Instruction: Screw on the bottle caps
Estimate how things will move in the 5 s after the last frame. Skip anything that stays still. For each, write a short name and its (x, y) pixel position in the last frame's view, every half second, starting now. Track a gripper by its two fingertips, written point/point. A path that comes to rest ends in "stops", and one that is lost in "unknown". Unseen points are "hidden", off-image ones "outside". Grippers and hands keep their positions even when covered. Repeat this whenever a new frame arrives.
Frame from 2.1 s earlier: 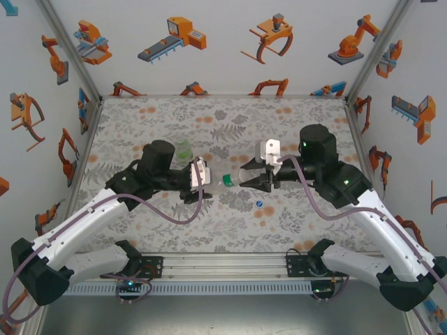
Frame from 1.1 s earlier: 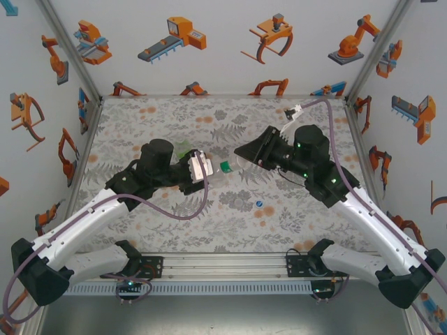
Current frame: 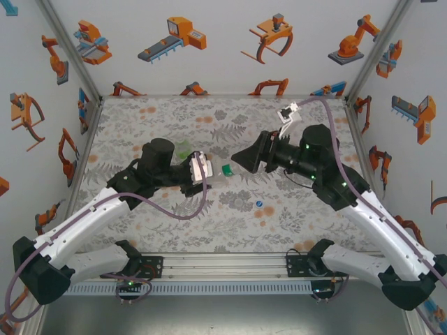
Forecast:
clear bottle with green label: (219, 174) (221, 184) (221, 187) (221, 187) (221, 187) (220, 182) (219, 175) (218, 171) (217, 168) (222, 164) (251, 147)
white bottle cap: (242, 163) (244, 177) (244, 181) (244, 181) (244, 180) (243, 174) (241, 165) (240, 160) (238, 158) (240, 156) hidden
robot's left gripper: (214, 167)/(217, 183) (219, 178)/(219, 195) (219, 181)/(217, 198) (218, 181)/(217, 198) (218, 181)/(217, 198) (215, 176)/(216, 192) (212, 168)/(214, 184) (209, 162)/(213, 178) (208, 161)/(212, 177) (208, 158)/(214, 176) (206, 153)/(213, 175)
robot's right gripper: (239, 142)/(251, 139) (242, 187)/(244, 164) (241, 190)/(241, 170) (240, 188)/(239, 170) (239, 185)/(239, 170) (235, 172)/(238, 160) (239, 148)/(246, 145) (232, 146)/(243, 147) (224, 148)/(232, 149) (229, 144)/(237, 145) (264, 123)/(274, 123)

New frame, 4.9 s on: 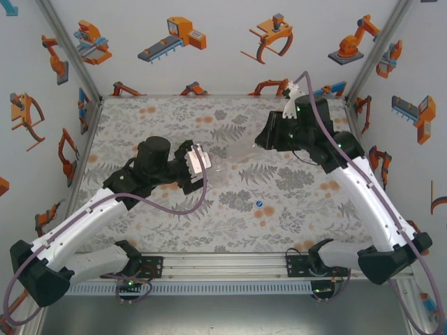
clear bottle with green label: (246, 149) (281, 135) (284, 133) (286, 130) stops
robot's left gripper: (206, 154)/(213, 175) (200, 144)/(210, 164) (191, 127)/(206, 143) (187, 137)/(202, 152) (188, 136)/(203, 151) (187, 136)/(203, 151) (178, 134)/(195, 149) (173, 141)/(190, 155) (173, 148)/(191, 163) stops
robot's right gripper: (260, 126)/(270, 126) (280, 111)/(291, 111) (285, 110)/(295, 110) (285, 107)/(295, 106) (283, 108)/(293, 107) (282, 106)/(295, 106) (287, 97)/(301, 96) (270, 123)/(283, 121) (234, 155)/(242, 146) (220, 158)/(225, 144) (210, 162)/(213, 148)

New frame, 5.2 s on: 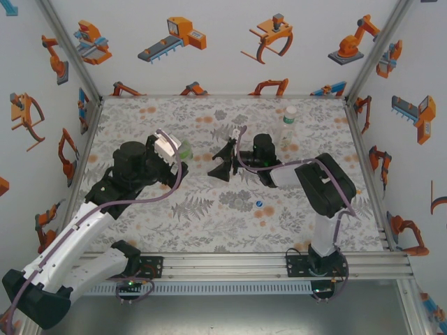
plain clear bottle: (218, 174) (219, 171) (219, 167) (228, 158) (235, 155) (239, 151) (242, 148) (244, 142) (242, 141) (239, 139) (221, 136)
robot's left gripper: (172, 145)/(190, 161) (172, 145)/(190, 161) (180, 149)/(196, 167) (198, 145)/(210, 164) (224, 145)/(231, 167) (242, 141)/(246, 165) (244, 136)/(248, 161) (248, 133)/(252, 156) (251, 135)/(254, 153) (251, 137)/(254, 153) (224, 132)/(231, 146)
robot's right gripper: (209, 164)/(212, 152) (209, 161)/(211, 151) (212, 157)/(215, 146) (223, 144)/(227, 132) (231, 140)/(234, 128) (236, 137)/(239, 125) (242, 134)/(247, 120) (245, 125)/(249, 111) (243, 124)/(247, 112) (243, 126)/(249, 114) (251, 129)/(262, 119)

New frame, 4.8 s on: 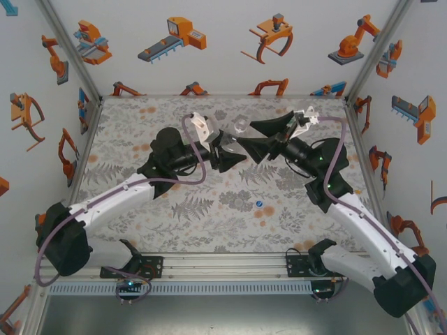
plain clear bottle: (234, 138) (201, 132) (199, 136) (198, 139) stops
robot's left gripper: (239, 134)/(245, 149) (205, 129)/(214, 141) (198, 132)/(207, 144) (198, 138)/(205, 152) stops
robot's right gripper: (248, 128)/(258, 115) (251, 139)/(261, 134) (255, 169)/(264, 168) (251, 180)/(259, 180) (233, 186)/(243, 185) (230, 192)/(241, 190) (230, 194)/(241, 191) (231, 194)/(241, 192) (231, 194)/(241, 192) (231, 189)/(242, 187) (249, 188)/(260, 186)

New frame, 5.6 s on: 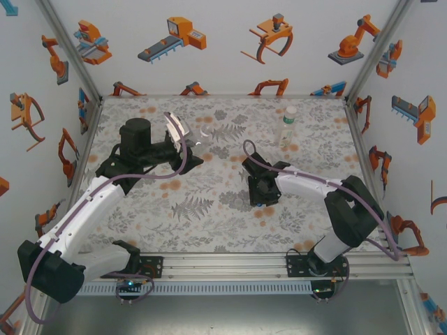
plain clear bottle: (197, 141) (197, 141) (197, 140) (198, 140) (200, 143) (204, 151) (208, 163) (212, 176) (213, 182) stops
blue bottle cap: (259, 204) (259, 204) (259, 204) (259, 204) (259, 204) hidden hidden (242, 174) (240, 175) (237, 176) (235, 177)
robot's left gripper: (198, 139)/(205, 152) (198, 139)/(205, 152) (198, 138)/(206, 152) (199, 138)/(206, 151) (201, 140)/(208, 153) (210, 151)/(215, 165) (220, 171)/(221, 186) (221, 176)/(221, 192) (222, 177)/(221, 193) stops
robot's right gripper: (253, 194)/(264, 194) (252, 194)/(262, 194) (252, 193)/(261, 192) (252, 194)/(260, 193) (251, 191)/(259, 190) (242, 166)/(249, 164) (240, 171)/(243, 163) (239, 178)/(239, 167) (233, 179)/(233, 168) (231, 180)/(229, 169) (229, 183)/(227, 172)

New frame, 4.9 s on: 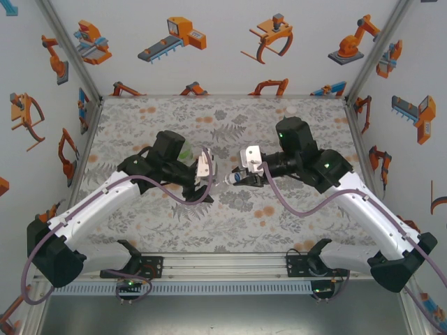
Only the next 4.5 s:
plain clear bottle: (212, 184) (212, 183) (211, 183) (211, 182) (211, 179) (211, 174) (210, 169) stops
blue bottle cap: (235, 177) (232, 177) (229, 177) (229, 177) (230, 177) hidden hidden hidden hidden (265, 193)
robot's left gripper: (221, 180)/(219, 196) (220, 180)/(218, 196) (218, 180)/(217, 196) (219, 179)/(218, 195) (220, 176)/(219, 193) (215, 165)/(217, 181) stops
robot's right gripper: (229, 183)/(227, 171) (228, 184)/(226, 173) (225, 181)/(223, 170) (221, 180)/(220, 169) (228, 176)/(229, 165) (247, 157)/(253, 150) (261, 174)/(269, 174) (260, 182)/(268, 182) (257, 180)/(269, 179) (258, 184)/(268, 183)

